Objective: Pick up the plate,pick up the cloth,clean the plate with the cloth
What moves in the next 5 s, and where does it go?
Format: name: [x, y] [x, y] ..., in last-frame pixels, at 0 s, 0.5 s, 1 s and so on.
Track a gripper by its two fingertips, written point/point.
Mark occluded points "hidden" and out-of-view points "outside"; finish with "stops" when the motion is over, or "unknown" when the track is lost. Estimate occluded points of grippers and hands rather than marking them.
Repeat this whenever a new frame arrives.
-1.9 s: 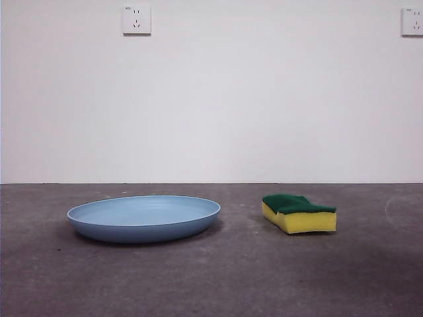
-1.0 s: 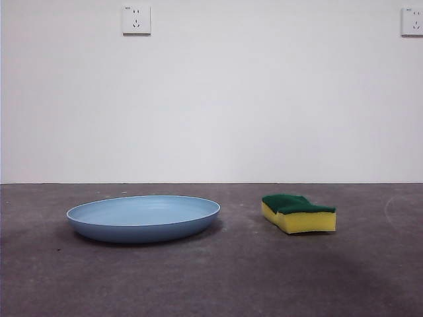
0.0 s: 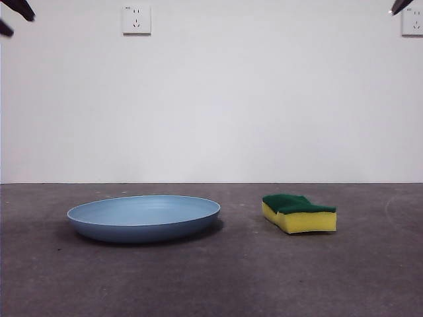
blue plate: [143, 219] [143, 219] [144, 219] [149, 218] [141, 189] [137, 115] [135, 118] [133, 120] [139, 121] [188, 117] [210, 107]
yellow and green sponge: [299, 214] [299, 214] [299, 214] [299, 214] [299, 214] [299, 214] [299, 214] [298, 215] [283, 184] [204, 80] [187, 102]
left gripper: [12, 35]/[33, 20] [56, 142]/[103, 125] [59, 222]/[105, 217] [90, 216]/[96, 217] [86, 168]/[92, 168] [80, 96]/[86, 96] [78, 98]/[84, 99] [76, 100]/[82, 101] [82, 101]/[88, 101] [125, 98]/[131, 98] [141, 91]/[146, 90]
right gripper: [391, 12]/[394, 15] [374, 9]/[377, 11] [374, 10]/[377, 13] [372, 12]/[378, 16] [333, 46]/[395, 82] [277, 166]/[333, 177] [272, 204]/[325, 206] [286, 210]/[311, 211] [280, 179]/[288, 180] [202, 74]/[209, 77] [183, 97]/[191, 99]

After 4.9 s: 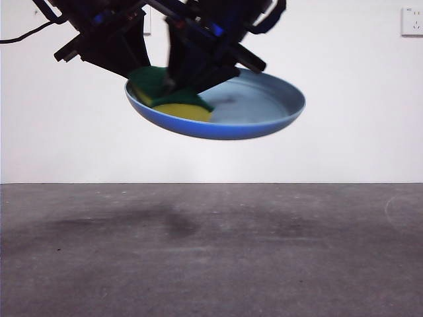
blue plate: [215, 104] [193, 122] [204, 110] [204, 114] [180, 127] [151, 183] [143, 218] stops
yellow and green sponge: [171, 96] [250, 123] [175, 91] [237, 112] [229, 100] [251, 33] [290, 30] [296, 125] [303, 217] stops
left gripper: [144, 88]/[150, 87] [127, 101]/[133, 101] [139, 95]/[144, 95] [140, 93]/[145, 92] [121, 99]/[127, 99] [96, 166]/[102, 166] [80, 164]/[115, 160] [55, 88]/[109, 77] [31, 29]/[88, 11] [34, 30]/[90, 12] [60, 23]/[73, 18]
right gripper: [166, 90]/[174, 94] [249, 120]/[257, 121] [170, 87]/[178, 90] [234, 109]/[242, 110] [226, 96]/[234, 98] outside [293, 40]/[301, 42] [294, 119]/[303, 120] [287, 218]/[316, 214] [265, 204]/[326, 205] [294, 91]/[307, 93]

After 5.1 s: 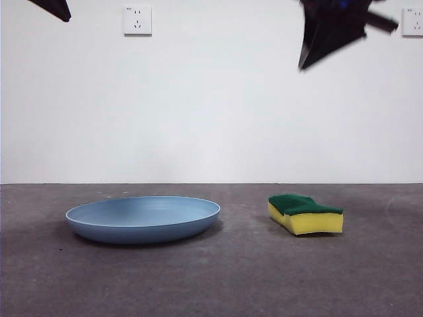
left gripper: [65, 21]/[69, 19] [37, 36]/[41, 32] [21, 71]/[25, 67] outside outside outside outside outside outside outside outside
right gripper: [299, 68]/[303, 70] [313, 48]/[317, 51] [326, 75]/[330, 79] [330, 81]/[334, 85] [330, 81]/[334, 85] [330, 81]/[334, 85] [353, 58]/[356, 63] outside outside outside outside

